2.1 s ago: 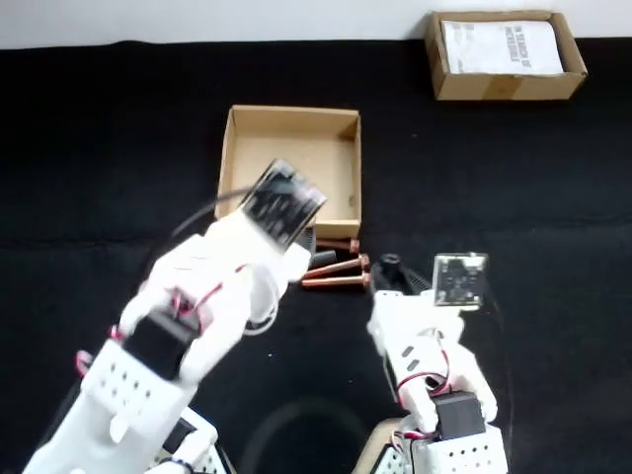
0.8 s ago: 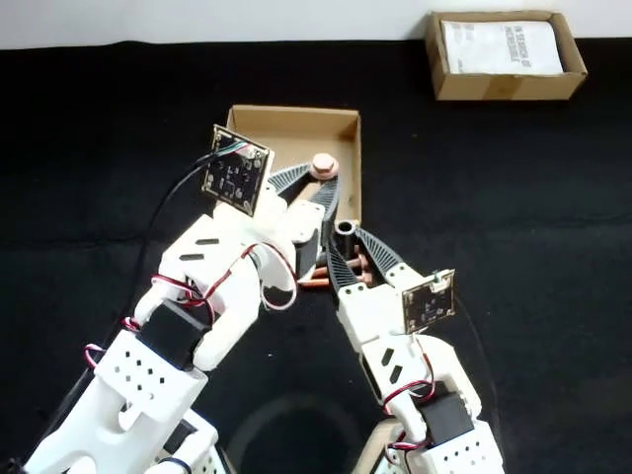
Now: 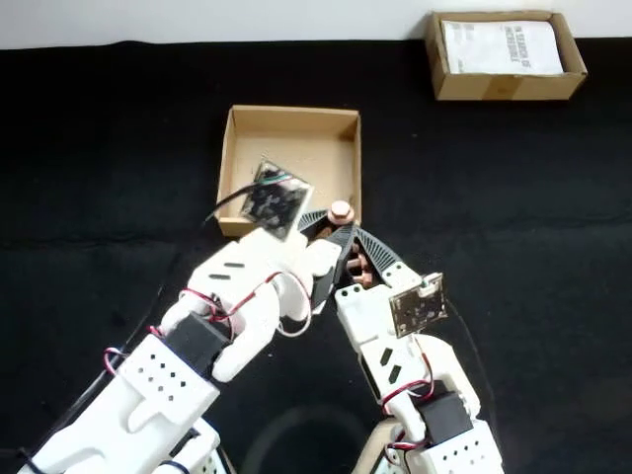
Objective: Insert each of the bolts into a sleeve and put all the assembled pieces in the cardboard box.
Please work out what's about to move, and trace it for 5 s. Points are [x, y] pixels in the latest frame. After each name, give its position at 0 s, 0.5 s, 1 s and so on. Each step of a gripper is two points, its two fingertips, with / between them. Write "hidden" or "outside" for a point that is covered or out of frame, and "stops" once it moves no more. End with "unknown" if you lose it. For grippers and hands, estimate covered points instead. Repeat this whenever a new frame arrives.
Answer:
copper bolt: [337, 226] [364, 229] [378, 230] hidden hidden hidden hidden hidden [318, 186] [307, 201] hidden
black sleeve: [345, 238] [366, 234] [378, 232] hidden hidden hidden hidden hidden [315, 177] hidden hidden
copper bolt: [337, 281] hidden [337, 281] [337, 281] [337, 281] [337, 281] [337, 281] [337, 281] [337, 281] [337, 281] [336, 299]
copper bolt: [336, 268] [336, 268] [336, 268] [336, 268] [336, 268] [336, 268] [336, 268] [336, 268] [336, 268] hidden [338, 282]
left gripper: [329, 211]/[353, 225] [323, 239]/[355, 258] [268, 288]/[299, 299] [199, 303]/[221, 309] [129, 318]/[142, 318] [101, 324]/[111, 322] stops
right gripper: [331, 238]/[357, 229] [351, 229]/[379, 222] [355, 220]/[381, 214] [335, 211]/[356, 200] [314, 201]/[331, 186] [304, 201]/[317, 184] [303, 204]/[318, 185] [315, 218]/[336, 194] [321, 250]/[335, 226] [317, 263]/[328, 239] [317, 269]/[324, 248]

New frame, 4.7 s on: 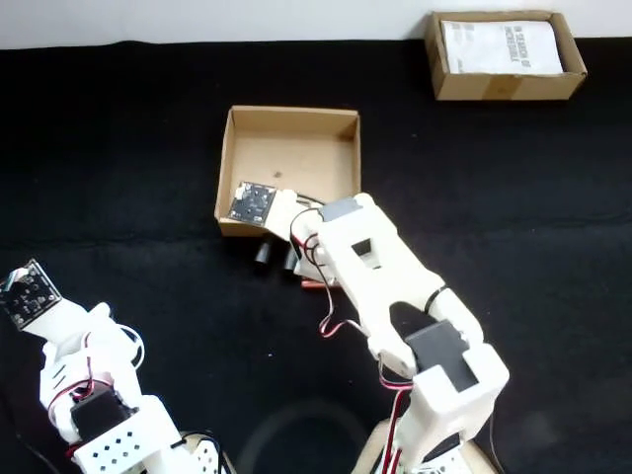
copper bolt: [337, 281] [336, 310] stops
left gripper: [101, 324]/[111, 322] [101, 324]/[111, 322] [101, 323]/[111, 322] [105, 319]/[116, 317] [136, 291]/[148, 292] [223, 259]/[233, 267] [315, 280]/[315, 300] [338, 289]/[335, 312] [343, 291]/[340, 315] [348, 296]/[344, 319] [352, 301]/[348, 321]
right gripper: [316, 269]/[325, 245] [317, 270]/[323, 251] [357, 207]/[371, 191] [471, 192]/[496, 186] [607, 255]/[628, 269] outside outside outside outside outside outside

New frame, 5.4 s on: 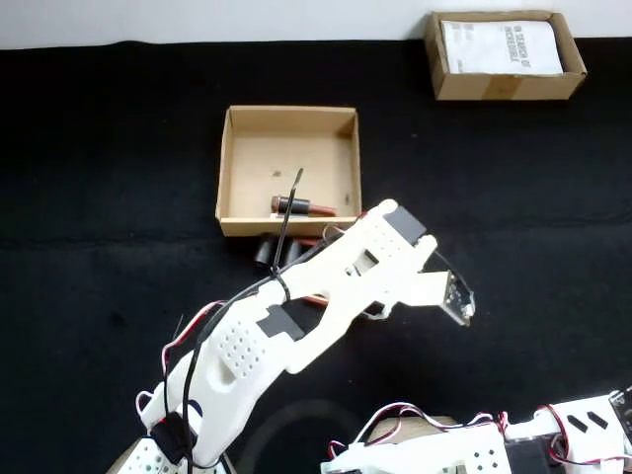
copper bolt: [336, 304] [331, 264] [327, 223] [338, 207] [353, 196] [367, 185] [374, 211] [380, 236] [387, 238] hidden hidden
black sleeve: hidden hidden [417, 271] [407, 263] [396, 253] [384, 244] [384, 246] [384, 247] [387, 240] [355, 200] hidden
left gripper: [354, 303]/[351, 315] [341, 251]/[347, 260] [329, 198]/[342, 205] [336, 183]/[354, 189] [348, 176]/[370, 183] [360, 170]/[386, 178] [363, 200]/[395, 213] [366, 230]/[403, 248] [320, 246]/[365, 268] [218, 235]/[242, 245] [161, 233]/[168, 235]
right gripper: outside outside [402, 265]/[431, 263] [393, 258]/[420, 254] [381, 249]/[407, 243] [369, 240]/[394, 232] [369, 240]/[395, 233] [369, 240]/[396, 234] [371, 230]/[400, 226] [346, 200]/[370, 191] [318, 194]/[332, 178]

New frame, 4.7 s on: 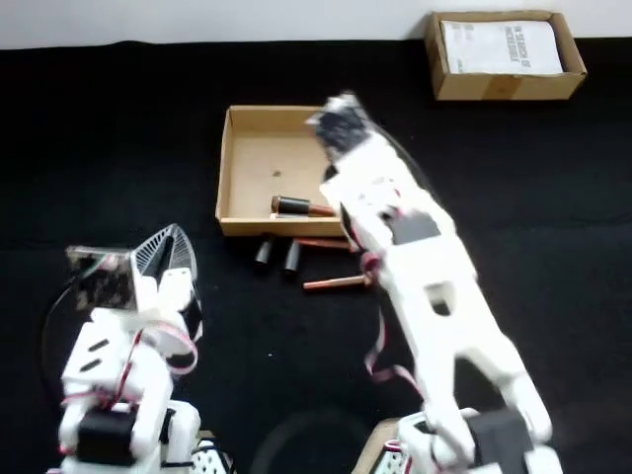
copper bolt: hidden hidden hidden [325, 163] [324, 164] [318, 173] [308, 189] [308, 193] [307, 190] stops
black sleeve: [334, 178] hidden hidden hidden hidden [309, 170] [299, 185] hidden hidden [297, 185] [298, 185]
black sleeve: [292, 257] [292, 257] [292, 257] [292, 257] [292, 257] [292, 257] [292, 257] hidden hidden [377, 120] [449, 163]
left gripper: [172, 225]/[179, 227] [153, 239]/[161, 241] [154, 242]/[162, 243] [154, 243]/[162, 244] [155, 247]/[163, 248] [156, 251]/[164, 252] [157, 252]/[165, 253] [157, 252]/[165, 253] [158, 253]/[166, 254] [160, 254]/[167, 255] [175, 260]/[184, 261]
right gripper: [329, 185]/[349, 172] [310, 200]/[321, 183] [308, 196]/[317, 172] [311, 201]/[325, 176] [298, 219]/[324, 210] [283, 238]/[317, 240] [278, 249]/[305, 250] [290, 234]/[312, 233] [319, 191]/[346, 188] [348, 148]/[379, 142] [433, 168]/[464, 167]

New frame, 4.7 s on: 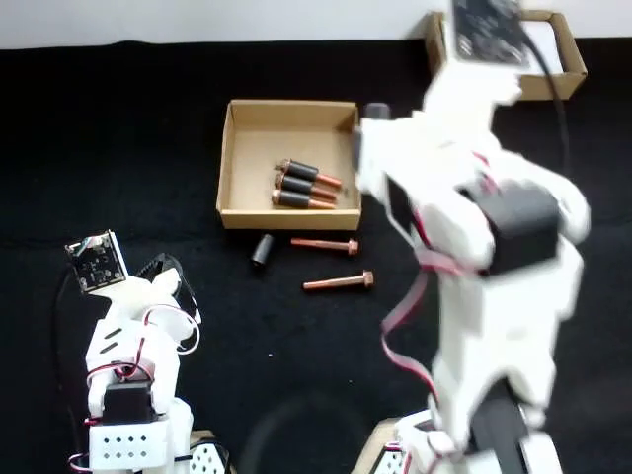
copper bolt: [338, 282] [338, 282] [338, 282] [338, 282] hidden hidden hidden hidden hidden hidden [326, 223]
black sleeve: [377, 120] [497, 192] [617, 264] hidden hidden hidden hidden hidden [619, 262] [456, 222] [401, 222]
left gripper: [160, 255]/[168, 256] [186, 263]/[195, 265] [211, 272]/[221, 274] [241, 266]/[259, 273] [310, 265]/[322, 284] [333, 268]/[340, 287] [341, 273]/[346, 287] [347, 255]/[352, 267] [350, 203]/[359, 215] [311, 199]/[325, 210] [323, 210]/[343, 219]
right gripper: [359, 130]/[393, 123] [482, 193]/[511, 196] [604, 255]/[629, 269] outside outside outside outside outside [606, 253]/[630, 270] [441, 219]/[470, 220] [386, 221]/[413, 217]

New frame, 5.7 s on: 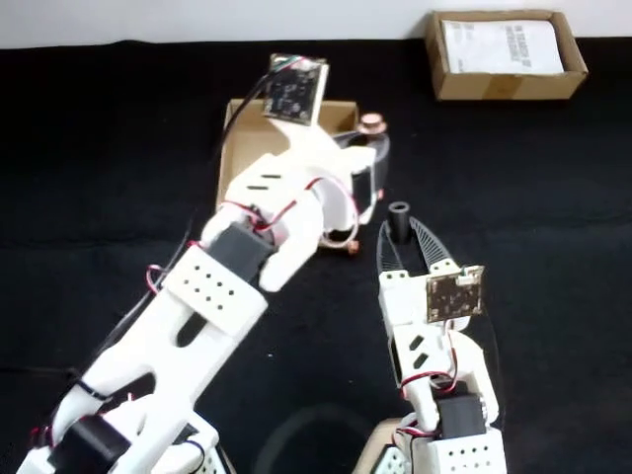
copper bolt: [376, 156] [403, 150] [393, 166] [395, 185] [397, 203] [399, 222] [407, 211] [381, 180] [346, 170] hidden hidden
black sleeve: [399, 222] [399, 222] [399, 222] [399, 222] [399, 222] [399, 222] [407, 209] [380, 179] [344, 165] hidden hidden
left gripper: [361, 131]/[385, 135] [390, 125]/[414, 130] [379, 140]/[403, 146] [381, 158]/[406, 164] [382, 176]/[409, 182] [383, 194]/[412, 200] [316, 236]/[337, 241] [196, 224]/[207, 226] [137, 227]/[146, 228] [133, 244]/[142, 245] [130, 255]/[139, 256]
right gripper: [385, 221]/[412, 217] [385, 221]/[412, 217] [385, 221]/[412, 218] [385, 222]/[412, 219] [385, 223]/[412, 220] [385, 223]/[413, 221] [392, 208]/[419, 207] [367, 183]/[392, 178] [329, 176]/[349, 162] [314, 176]/[331, 160] [304, 176]/[320, 159]

